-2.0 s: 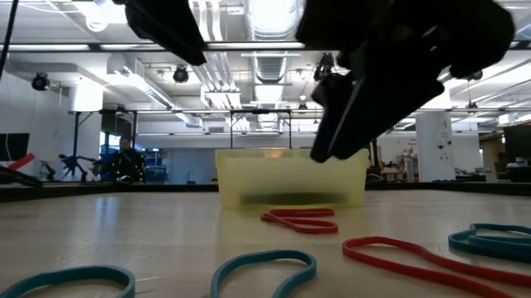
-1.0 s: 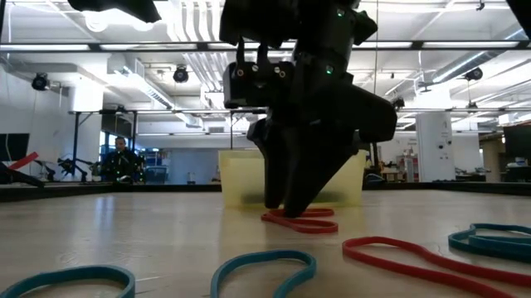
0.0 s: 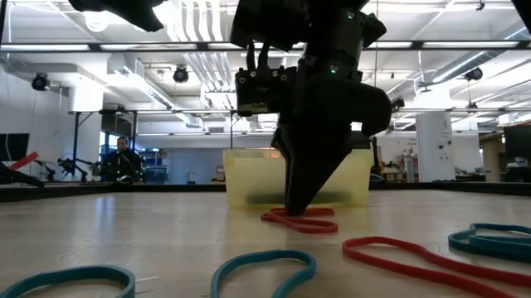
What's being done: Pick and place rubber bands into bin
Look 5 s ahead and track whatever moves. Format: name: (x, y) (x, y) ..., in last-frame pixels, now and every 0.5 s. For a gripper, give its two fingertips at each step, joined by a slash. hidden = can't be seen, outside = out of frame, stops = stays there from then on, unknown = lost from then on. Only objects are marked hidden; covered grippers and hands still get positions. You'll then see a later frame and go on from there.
translucent yellow bin: (298, 178) (310, 178) stops
red rubber band: (300, 220) (299, 184) (282, 103) hidden hidden hidden hidden hidden hidden hidden hidden
teal rubber band: (170, 280) (170, 280) (170, 280) (170, 280) (170, 280) (170, 280) (170, 280) (170, 280) (169, 279) (168, 279) (274, 96)
robot's left gripper: (163, 18)/outside (163, 18)/outside (164, 16)/outside (164, 15)/outside (152, 16)/outside outside (197, 51)/outside (147, 227)/outside outside outside (287, 48)/(287, 48)
robot's right gripper: (308, 231)/(307, 231) (299, 159)/(299, 159) (289, 85)/(289, 85) (302, 147)/(302, 147) (332, 116)/(320, 112) (482, 47)/(426, 60) outside outside outside outside outside

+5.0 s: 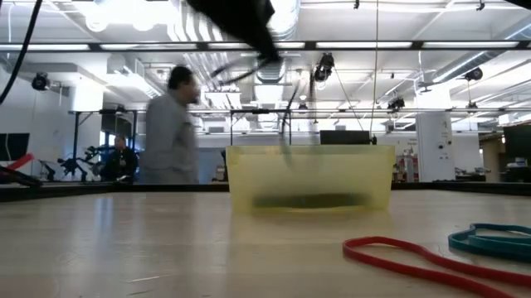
teal rubber band: (495, 243) (495, 243) (495, 243) (495, 243) (495, 243) (494, 243) (492, 243) (502, 246) (495, 223) (360, 57) (319, 93)
robot's left gripper: (280, 58)/(280, 58) (295, 93)/(295, 93) (290, 77)/(292, 59) outside outside outside outside outside outside outside outside
robot's right gripper: outside outside outside outside/(437, 167) (518, 258)/(416, 228) (486, 277)/(430, 266) outside/(464, 272) outside outside (361, 29)/(361, 29) (311, 86)/(311, 86)

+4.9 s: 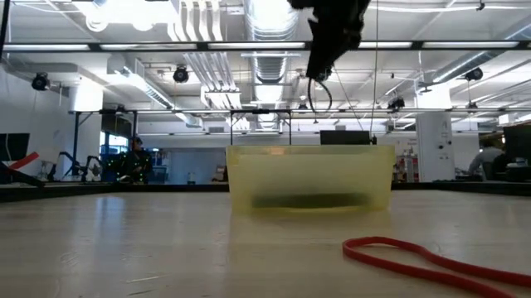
red rubber band: (440, 267) (440, 267) (440, 267) (440, 267) (431, 262) (384, 233) (337, 204) (309, 186) hidden hidden hidden
robot's right gripper: (310, 76)/(310, 76) (312, 128)/(311, 126) (428, 78)/(344, 83) (411, 228)/(338, 211) (396, 283)/(358, 266) outside (436, 256)/(435, 256) (309, 49)/(309, 49) (292, 97)/(292, 97) (324, 139)/(320, 135) outside/(506, 123)

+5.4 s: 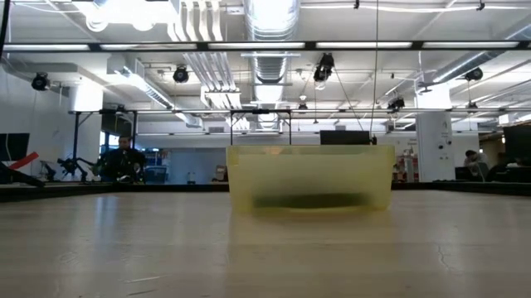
tan rubber band: hidden hidden hidden hidden (410, 163) (275, 81) hidden hidden hidden hidden hidden
robot's right gripper: outside outside outside outside (408, 110)/(408, 110) (286, 44)/(286, 44) (296, 121)/(295, 120) (313, 72)/(305, 78) (359, 70)/(355, 77) (369, 35)/(366, 45) (375, 17)/(368, 36)

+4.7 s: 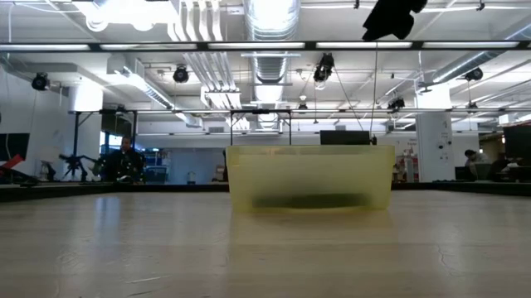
robot's left gripper: outside outside outside (132, 20)/(119, 0) (131, 46)/(118, 29) (136, 69)/(125, 53) (132, 53)/(120, 37) (124, 29)/(111, 10) (124, 26)/(110, 7) (128, 35)/(115, 17) (131, 42)/(118, 25)
robot's right gripper: (365, 30)/(363, 41) (381, 42)/(374, 58) (381, 16)/(369, 36) (369, 36)/(359, 54) (361, 63)/(356, 78) (375, 77)/(368, 93) (381, 68)/(372, 84) (421, 6)/(405, 24) outside outside outside

